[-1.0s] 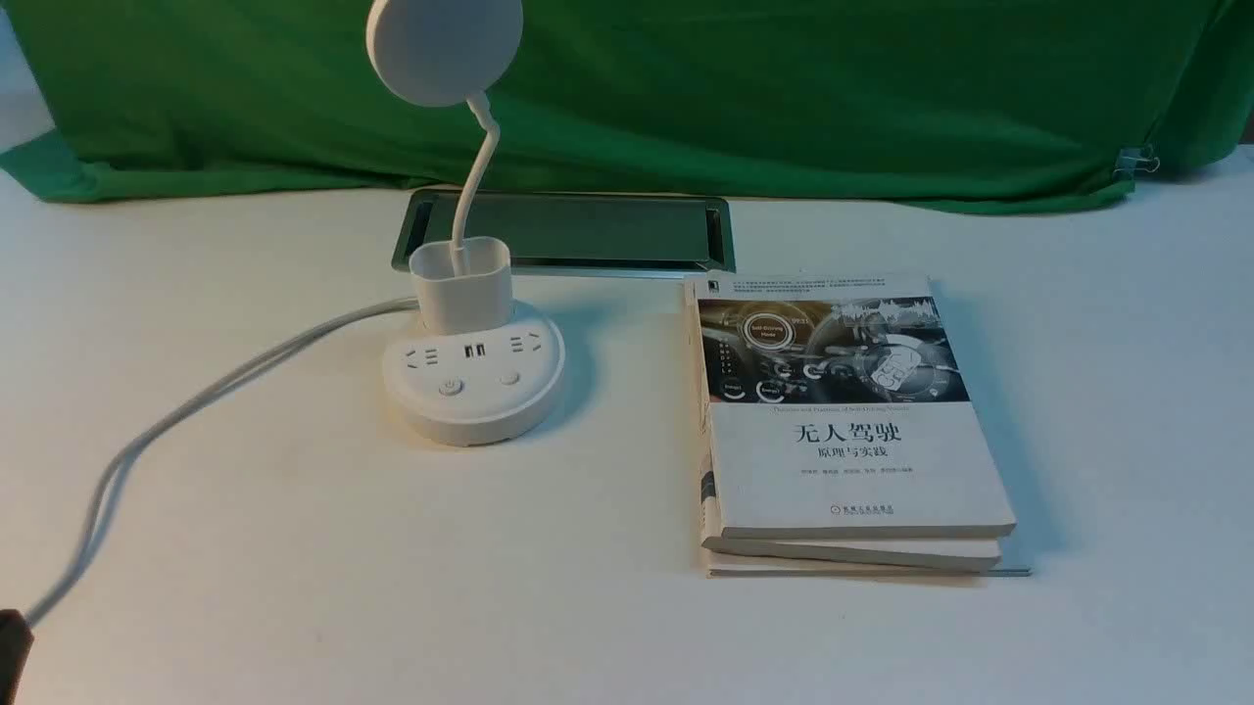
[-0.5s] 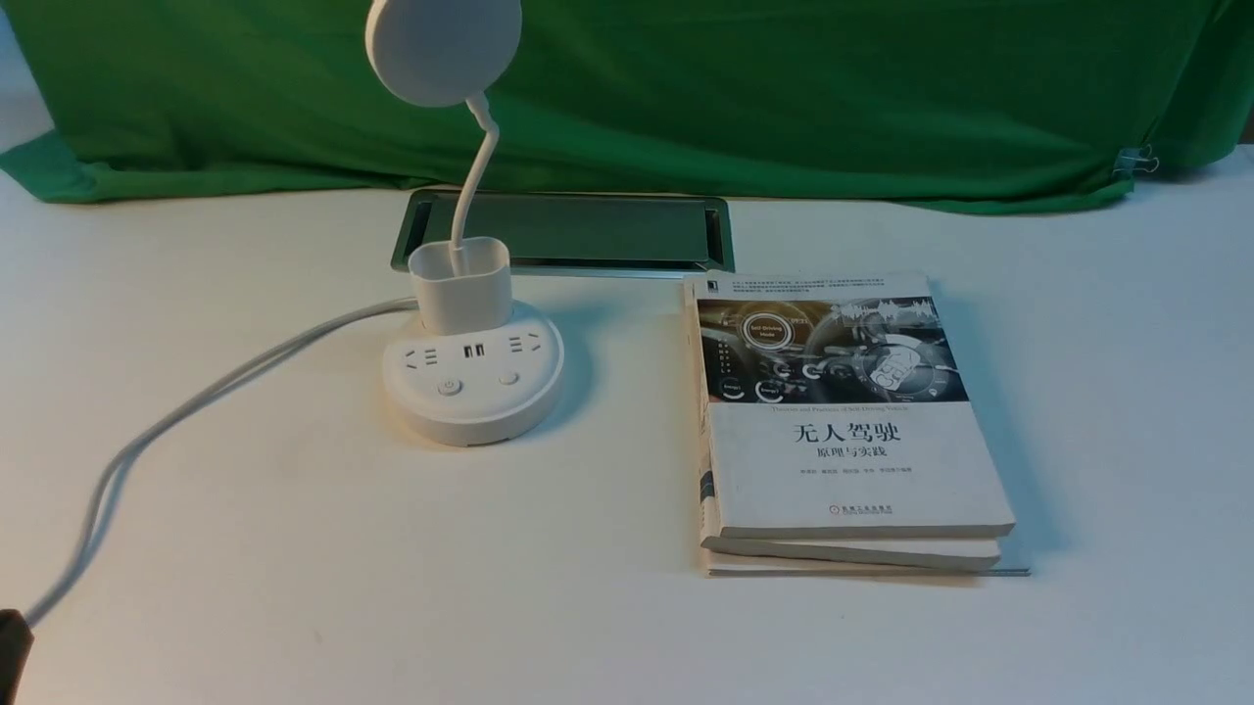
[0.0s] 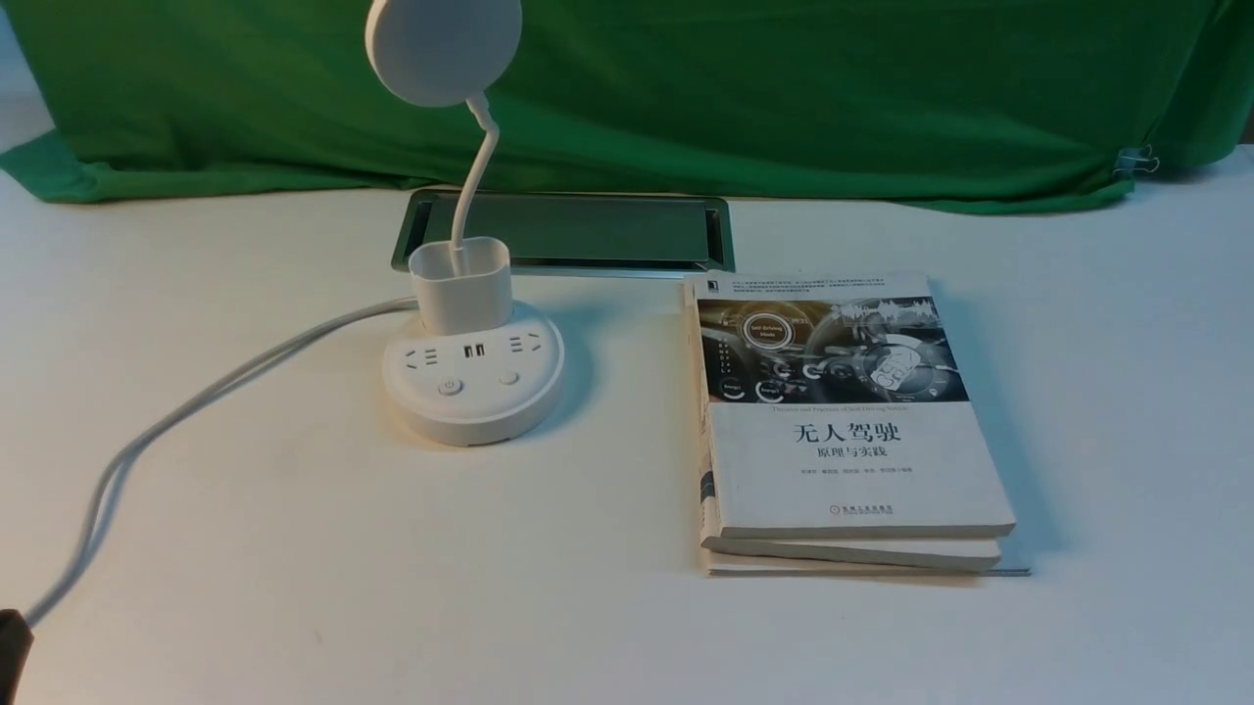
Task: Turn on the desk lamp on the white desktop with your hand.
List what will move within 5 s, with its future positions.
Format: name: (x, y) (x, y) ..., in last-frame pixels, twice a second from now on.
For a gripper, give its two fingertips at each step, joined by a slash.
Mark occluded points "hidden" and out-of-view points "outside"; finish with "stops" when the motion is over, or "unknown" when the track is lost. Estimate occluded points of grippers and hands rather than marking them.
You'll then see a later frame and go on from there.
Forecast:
robot's left gripper: (3, 622)/(8, 623) outside outside outside (454, 401)/(457, 401) (523, 351)/(526, 352) (514, 361)/(517, 362) (518, 371)/(521, 371) (558, 467)/(561, 467) (399, 324)/(403, 326) (322, 596)/(325, 598)

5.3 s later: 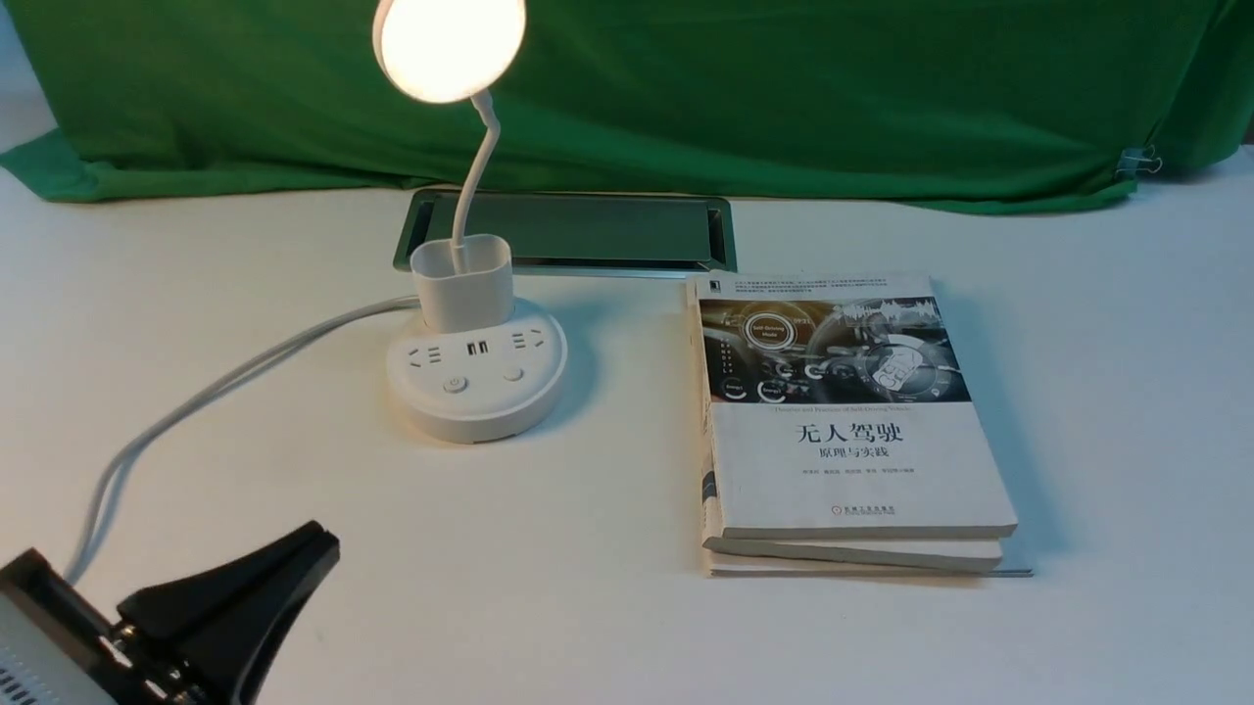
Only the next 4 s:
robot's left gripper: (331, 553)/(334, 556) (122, 544)/(127, 546) (38, 627)/(43, 627) stops

